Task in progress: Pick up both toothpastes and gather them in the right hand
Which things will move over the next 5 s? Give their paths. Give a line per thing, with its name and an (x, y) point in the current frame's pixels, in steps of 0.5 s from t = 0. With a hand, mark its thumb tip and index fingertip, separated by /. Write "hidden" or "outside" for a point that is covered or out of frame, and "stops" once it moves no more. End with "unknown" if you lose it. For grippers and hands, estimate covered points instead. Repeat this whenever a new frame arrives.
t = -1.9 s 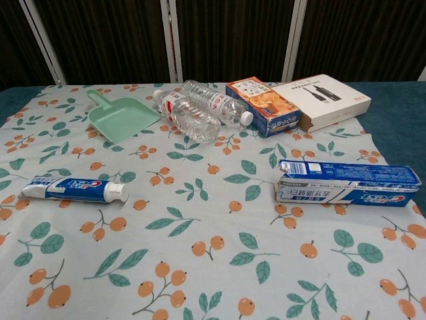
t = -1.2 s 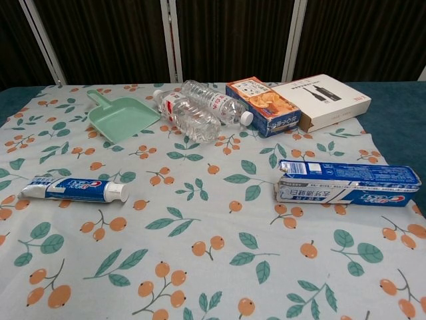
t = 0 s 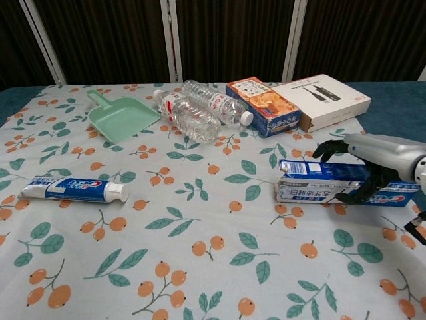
blue and white toothpaste box: (347, 183) (348, 192) (366, 160) (398, 132) (409, 119) (412, 119) (413, 113) (418, 105) (401, 83) (370, 57) (373, 42)
blue toothpaste tube with white cap: (75, 189) (75, 189) (75, 189) (75, 189) (77, 190) (77, 190) (77, 190) (83, 184) (124, 110) (197, 43) (238, 6)
left robot hand: outside outside outside (0, 157)/(9, 127) (43, 177)/(63, 157) (49, 184)/(71, 157) (46, 201)/(72, 167) (63, 193)/(61, 173) (105, 121)/(106, 97) (176, 54)/(175, 26) (208, 10)/(211, 2)
right robot hand: (337, 196)/(315, 155) (336, 202)/(327, 167) (358, 171)/(350, 129) (394, 146)/(389, 97) (405, 131)/(407, 81) (408, 132)/(411, 81) (409, 127)/(414, 75) (413, 118)/(422, 67) (398, 95)/(407, 40) (363, 65)/(373, 11) (366, 50)/(379, 1)

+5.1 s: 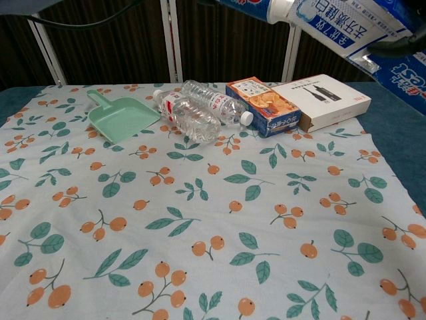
blue and white toothpaste box: (375, 39) (384, 44) (385, 54) (389, 56) (390, 57) (394, 53) (401, 46) (413, 28) (423, 20) hidden hidden
blue toothpaste tube with white cap: (244, 0) (250, 0) (261, 0) (285, 0) (300, 0) hidden hidden hidden hidden hidden hidden
right robot hand: (369, 48)/(382, 0) (373, 55)/(393, 0) (373, 66)/(393, 10) (378, 67)/(398, 11) (378, 68)/(399, 12) (383, 64)/(406, 8) (391, 57)/(416, 1) (404, 23)/(424, 0) outside outside outside

